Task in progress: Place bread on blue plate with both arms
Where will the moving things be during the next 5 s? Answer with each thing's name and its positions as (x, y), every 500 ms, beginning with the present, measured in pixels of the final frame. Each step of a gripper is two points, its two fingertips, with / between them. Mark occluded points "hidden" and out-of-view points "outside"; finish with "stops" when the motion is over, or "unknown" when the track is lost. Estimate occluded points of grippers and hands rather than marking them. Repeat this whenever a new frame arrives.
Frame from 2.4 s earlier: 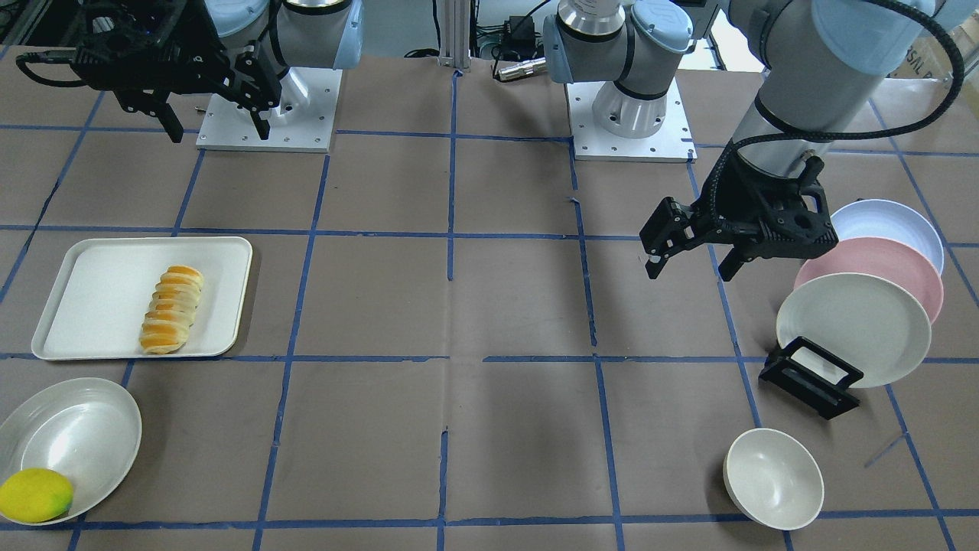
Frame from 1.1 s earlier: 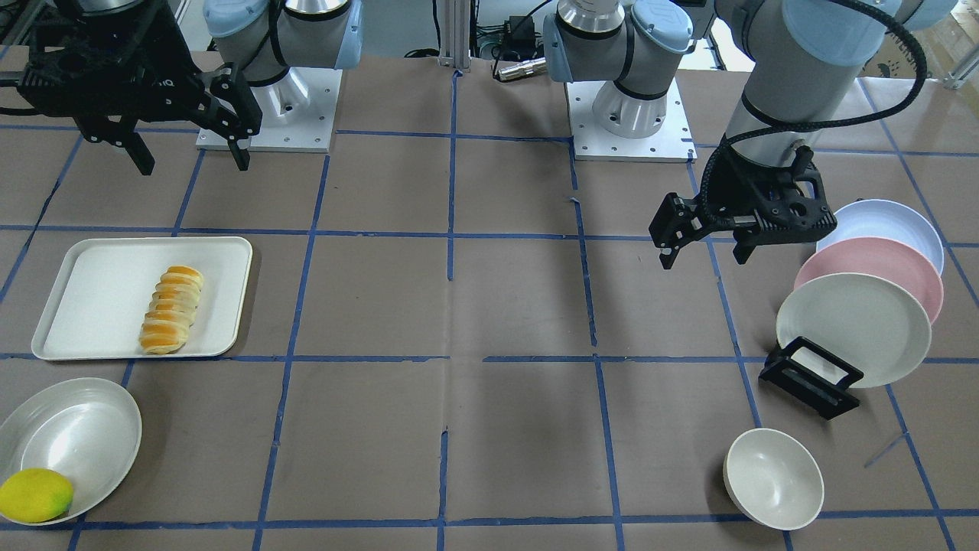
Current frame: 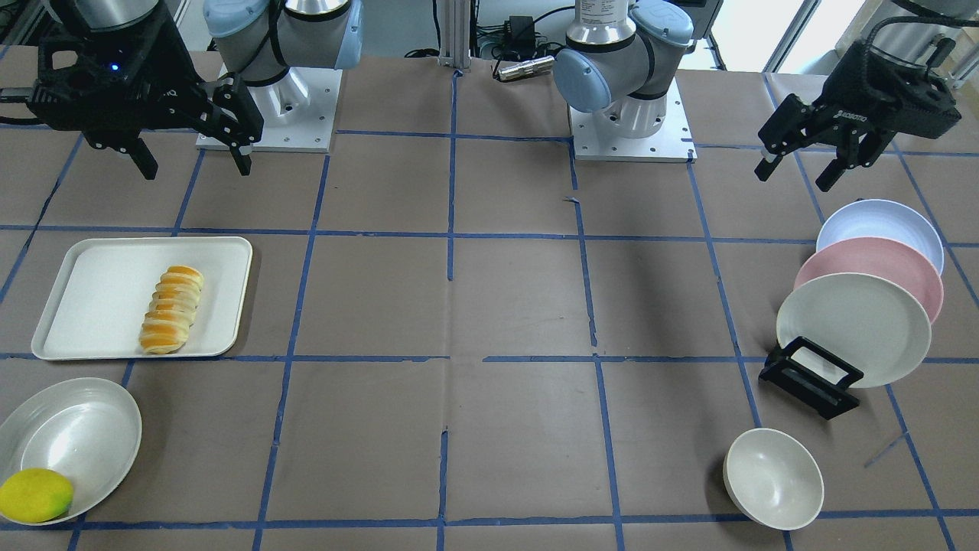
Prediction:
blue plate: (880, 251) (880, 251) (880, 251) (880, 251) (880, 251) (880, 251) (880, 251) (880, 251) (880, 251) (882, 246) (889, 231)
robot's left gripper: (825, 183)/(773, 172) (859, 164)/(816, 141) (950, 141)/(916, 111) (977, 149)/(951, 121) (977, 170)/(958, 145) (966, 195)/(950, 174) (956, 230)/(940, 211) (954, 254)/(936, 236) (945, 269)/(927, 251) (936, 273)/(923, 260) (932, 268)/(930, 266)
robot's right gripper: (243, 173)/(158, 178) (202, 209)/(130, 216) (197, 251)/(137, 254) (206, 282)/(151, 283) (196, 299)/(137, 300) (184, 308)/(130, 304) (165, 316)/(115, 310) (178, 321)/(128, 315) (192, 321)/(142, 315) (200, 324)/(152, 319) (187, 326)/(168, 324)

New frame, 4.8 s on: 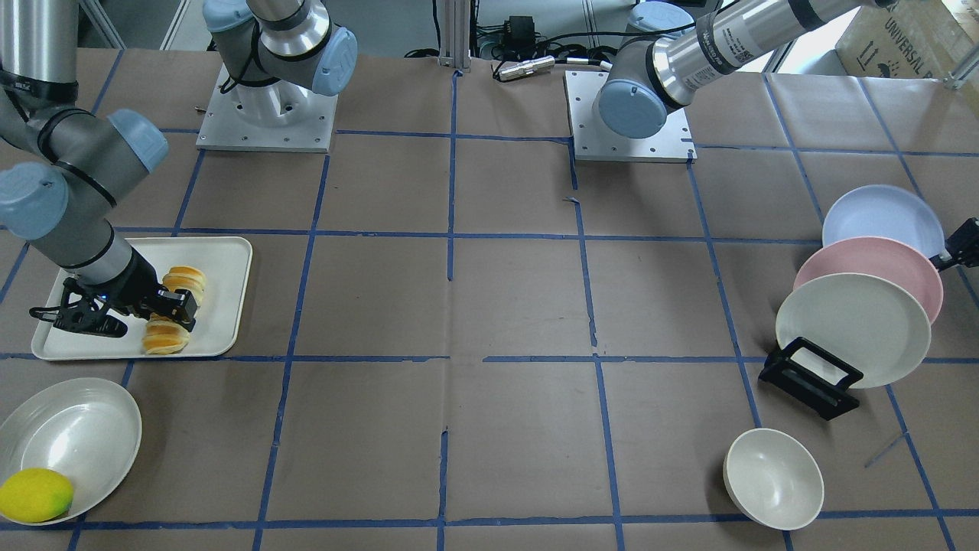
striped bread roll: (174, 309) (168, 283) (161, 257) (168, 217) (173, 189) (173, 172) (184, 166) (201, 167) (225, 176) (240, 191) (244, 204)
blue plate: (884, 240) (899, 215) (914, 190) (920, 171) (898, 186) (861, 224) (790, 269) (698, 318) (602, 352) (531, 358) (490, 347)
robot's left gripper: (929, 270)/(925, 266) (941, 260)/(940, 259) (954, 229)/(953, 228) (958, 203)/(957, 202) (951, 213)/(950, 212) (913, 254)/(912, 254) (849, 294)/(848, 293) (763, 339)/(761, 339) (663, 383)/(661, 382) (581, 401)/(579, 400) (543, 395)/(541, 393)
robot's right gripper: (193, 326)/(161, 322) (179, 324)/(169, 323) (170, 289)/(162, 289) (175, 229)/(166, 228) (189, 204)/(180, 205) (182, 187)/(171, 188) (182, 185)/(171, 185) (203, 186)/(192, 186) (236, 192)/(224, 191) (254, 210)/(242, 210) (256, 220)/(245, 220)

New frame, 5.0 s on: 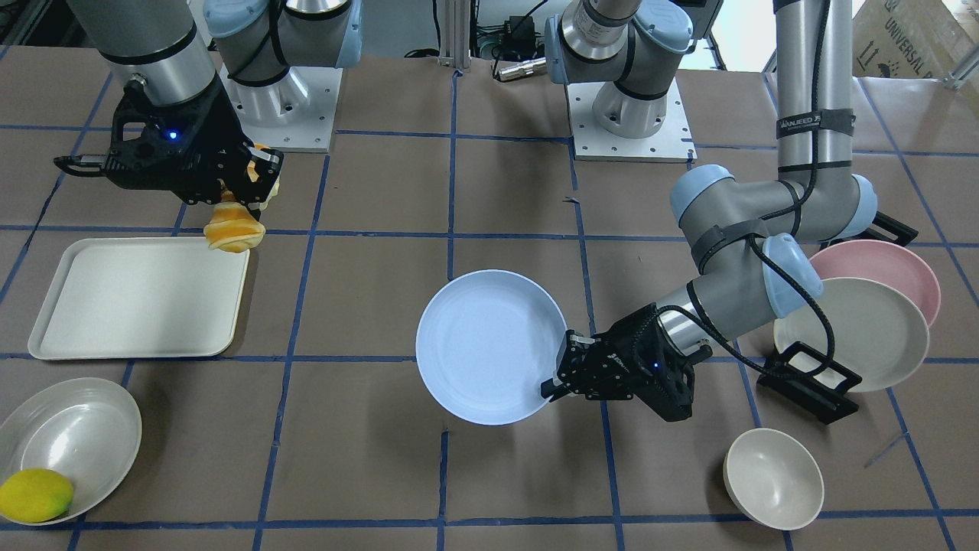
striped bread roll: (243, 204) (260, 210) (278, 217) (295, 224) (332, 240) (373, 258) (395, 276) (409, 294) (423, 313) (433, 325) (441, 329)
blue plate: (491, 347) (478, 343) (465, 338) (451, 333) stops
robot's left gripper: (545, 396)/(542, 394) (510, 387)/(508, 384) (489, 374)/(487, 372) (496, 380)/(485, 370) (544, 390)/(502, 356) (619, 387)/(570, 362) (705, 343)/(648, 331) (752, 312)/(688, 308) (722, 298)/(655, 300) (684, 297)/(619, 298) (687, 282)/(621, 282)
robot's right gripper: (255, 220)/(244, 219) (266, 226)/(255, 226) (285, 233)/(275, 233) (305, 242)/(295, 242) (336, 251)/(326, 251) (386, 264)/(377, 263) (405, 301)/(397, 300) (427, 338)/(419, 338) (433, 338)/(415, 337) (455, 333)/(399, 329) (454, 342)/(396, 339)

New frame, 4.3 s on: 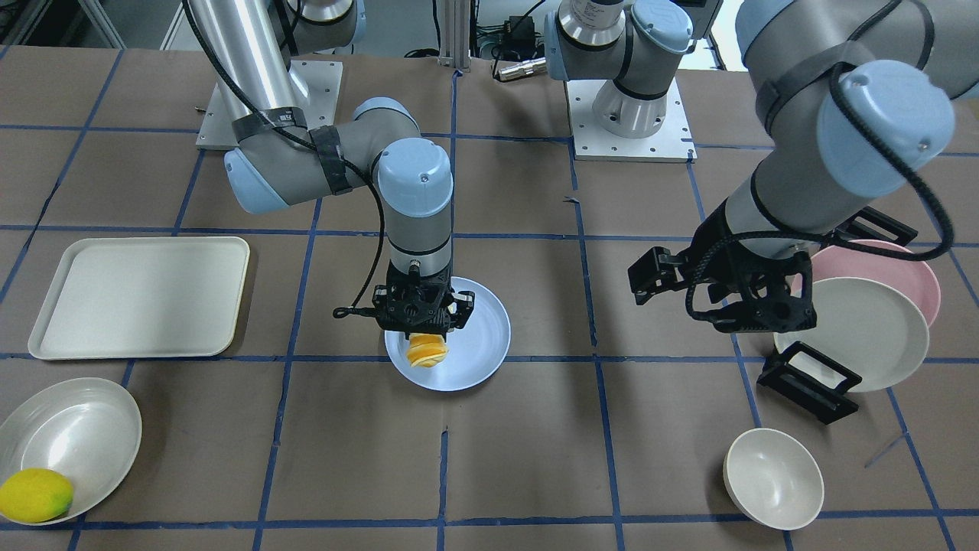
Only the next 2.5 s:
striped bread roll: (430, 323) (437, 327) (444, 331) stops
robot's left gripper: (694, 298)/(628, 300) (684, 292)/(618, 293) (688, 271)/(622, 271) (701, 277)/(633, 278) stops
robot's right gripper: (447, 335)/(406, 332) (455, 333)/(399, 329) (436, 343)/(375, 342) (352, 310)/(282, 312) (296, 238)/(219, 237) (285, 200)/(204, 198)

